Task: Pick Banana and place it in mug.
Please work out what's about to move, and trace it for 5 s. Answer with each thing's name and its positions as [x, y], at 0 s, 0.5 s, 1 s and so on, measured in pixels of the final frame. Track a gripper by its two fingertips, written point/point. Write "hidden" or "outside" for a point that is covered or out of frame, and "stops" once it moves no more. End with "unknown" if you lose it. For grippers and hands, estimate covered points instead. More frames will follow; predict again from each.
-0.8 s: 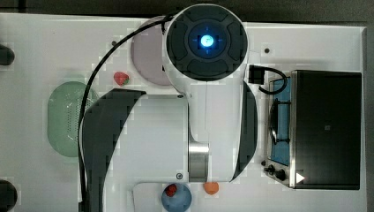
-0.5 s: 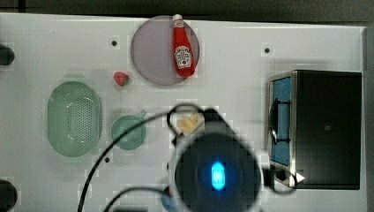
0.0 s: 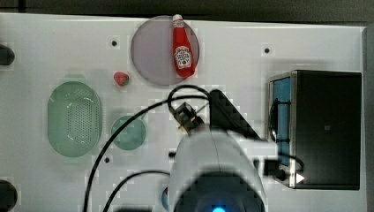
yellow peeled banana: [190, 124] hidden hidden [190, 124] hidden hidden hidden hidden [110, 132] [116, 132] [124, 132]
gripper: [215, 145]/[190, 114] [205, 147]/[187, 125] [208, 134]/[193, 114] [199, 145]/[184, 128] [191, 130]/[184, 122] [197, 122]/[191, 114] [199, 128]/[189, 117] [146, 145]/[136, 134] [94, 141]/[86, 131] [117, 151]/[111, 143] [117, 148]/[108, 133]

